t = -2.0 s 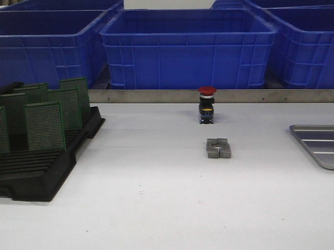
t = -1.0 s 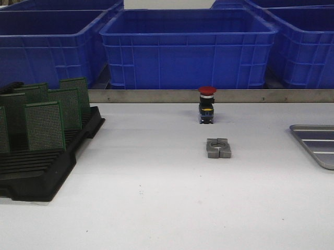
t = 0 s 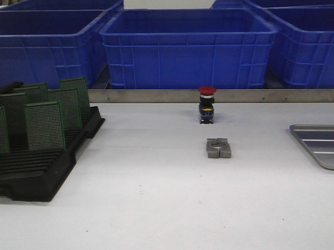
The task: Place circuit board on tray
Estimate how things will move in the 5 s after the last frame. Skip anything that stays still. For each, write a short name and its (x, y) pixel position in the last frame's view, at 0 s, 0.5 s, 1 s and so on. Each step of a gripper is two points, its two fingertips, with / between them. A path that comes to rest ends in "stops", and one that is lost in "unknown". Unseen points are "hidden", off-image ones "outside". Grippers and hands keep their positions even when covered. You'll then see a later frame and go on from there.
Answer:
green perforated circuit board: (45, 127) (45, 127) (45, 127) (45, 127) (45, 127) (45, 127) (45, 127) (45, 127) (45, 125) (48, 115) (50, 104)
robot's left gripper: outside outside outside outside (16, 69)/(2, 86) (37, 87)/(24, 105) (44, 110)/(33, 128) (47, 124)/(37, 141) (44, 130)/(40, 136) (38, 136)/(37, 137) (45, 112)/(45, 112)

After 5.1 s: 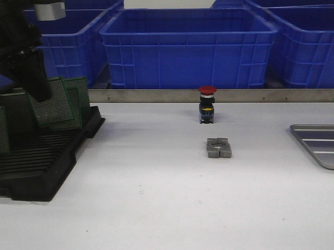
green perforated circuit board: (51, 102) (107, 63) (181, 44) (215, 41) stops
robot's left gripper: (46, 108)/(46, 108) (93, 81)/(92, 81) (204, 58)/(204, 59) (222, 62)/(222, 62) stops
robot's right gripper: outside outside outside outside outside outside outside (285, 12)/(290, 10) (239, 46)/(243, 46) (220, 52)/(224, 52) (219, 45)/(219, 45)

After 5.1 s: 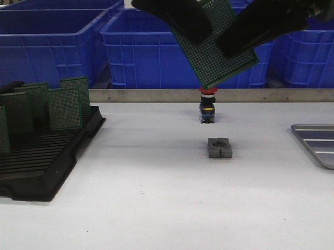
green perforated circuit board: (213, 41) (215, 37) (278, 10) (333, 65) (333, 125) (333, 133) (329, 145) stops
robot's left gripper: (222, 62)/(222, 62) (219, 58)/(226, 67) (219, 57)/(226, 68) (219, 57)/(226, 68) (219, 57)/(226, 68) (218, 58)/(226, 68) (218, 58)/(226, 68) (218, 58)/(226, 68) (218, 58)/(226, 68) (210, 57)/(217, 68) (74, 38)/(70, 51)
robot's right gripper: (218, 46)/(219, 46) (218, 43)/(218, 43) (284, 14)/(285, 14) outside outside (330, 133)/(331, 135) (323, 124)/outside outside outside outside outside

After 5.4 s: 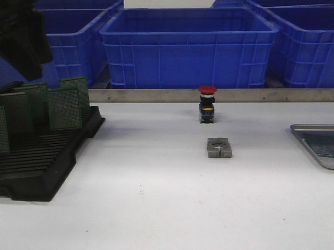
green perforated circuit board: (65, 109) (65, 109) (64, 110) (62, 110) (97, 77) (133, 44) (169, 11) (196, 29) (199, 31) stops
robot's left gripper: (48, 73)/(40, 88) (58, 85)/(52, 102) (62, 104)/(55, 121) (60, 111)/(59, 113) (63, 91)/(63, 91) (79, 31)/(79, 31) (176, 18)/(176, 18) (201, 44)/(201, 44) (206, 41)/(206, 41) stops
robot's right gripper: outside outside outside outside outside outside outside outside outside (243, 19)/(248, 22) (210, 42)/(215, 44)

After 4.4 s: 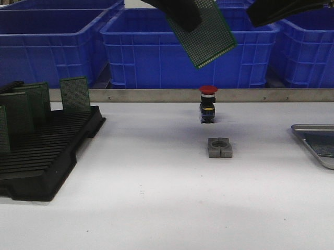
green perforated circuit board: (201, 31) (201, 31) (201, 31) (202, 30) (245, 32) (318, 66) (332, 114) (328, 129) (324, 144) stops
robot's left gripper: (206, 41)/(206, 41) (206, 41)/(207, 41) (207, 40)/(207, 40) (205, 37)/(208, 42) (204, 35)/(211, 46) (204, 36)/(210, 46) (204, 36)/(210, 46) (204, 36)/(210, 46) (204, 36)/(210, 46) (203, 36)/(212, 45) outside
robot's right gripper: (249, 15)/(255, 18) (215, 42)/(220, 44) (209, 39)/(211, 40) (208, 38)/(208, 38) (242, 43)/(242, 43) outside outside outside (331, 127)/outside (332, 116)/outside (322, 39)/outside

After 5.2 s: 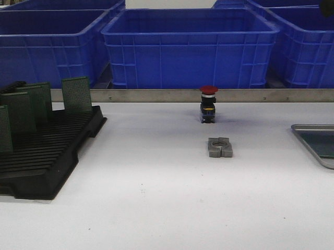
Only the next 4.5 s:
robot's right gripper: (326, 5)/outside outside outside stops

